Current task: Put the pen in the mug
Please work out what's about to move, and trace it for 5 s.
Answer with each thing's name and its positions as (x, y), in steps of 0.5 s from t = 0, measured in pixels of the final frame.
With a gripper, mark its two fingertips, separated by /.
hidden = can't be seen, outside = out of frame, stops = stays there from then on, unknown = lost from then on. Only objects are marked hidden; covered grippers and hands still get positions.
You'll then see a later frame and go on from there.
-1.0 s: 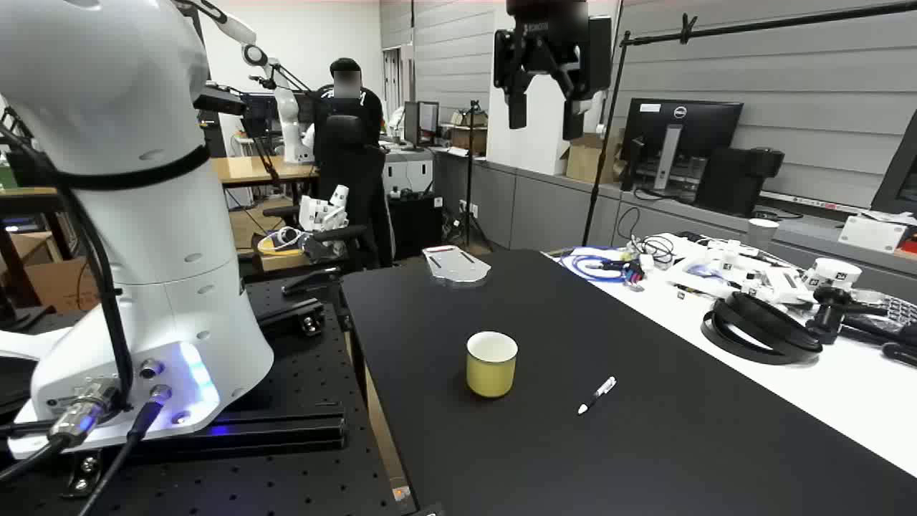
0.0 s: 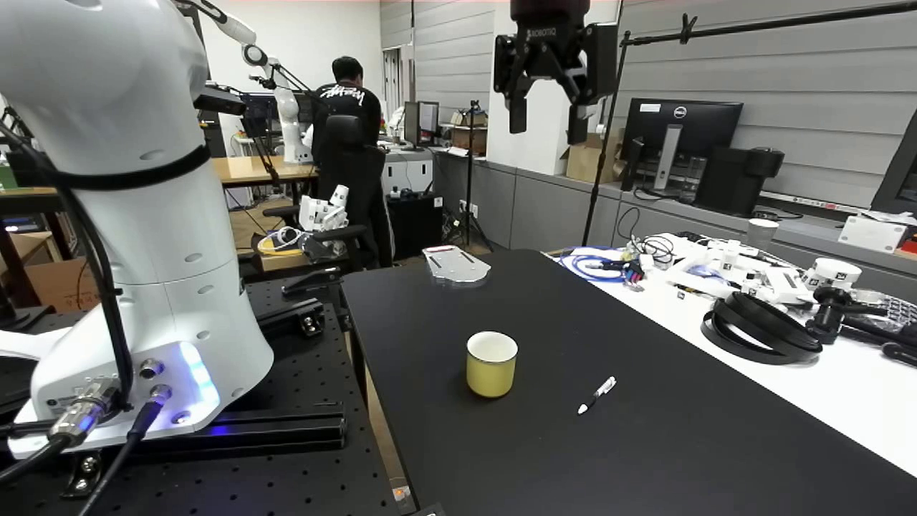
black and white pen: (598, 396) (598, 396) (598, 396) (598, 396) (598, 396) (598, 396) (598, 396) (598, 396) (598, 396) (598, 396) (616, 389)
black two-finger gripper: (517, 132)/(576, 143) (574, 183)/(630, 195) (603, 247)/(669, 258) (609, 252)/(672, 264) (597, 292)/(657, 311) (581, 341)/(635, 365) (577, 362)/(623, 390) (574, 378)/(616, 407) (575, 391)/(606, 413) (589, 395)/(600, 403) (611, 391)/(619, 395)

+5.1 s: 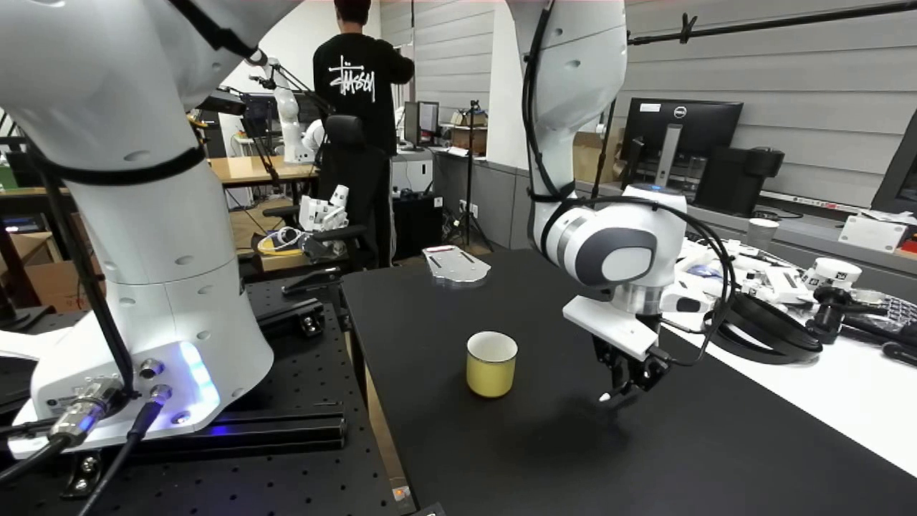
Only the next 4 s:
black and white pen: (619, 388) (608, 355) (570, 326) (537, 303) (518, 310) (500, 317) (494, 338) (492, 364) (486, 367)
black two-finger gripper: (615, 390)/(622, 394) (604, 353)/(611, 358) (563, 321)/(570, 328) (531, 296)/(538, 304) (514, 301)/(520, 310) (497, 307)/(501, 316) (489, 319)/(492, 329) (501, 302)/(518, 328) (537, 280)/(565, 313)

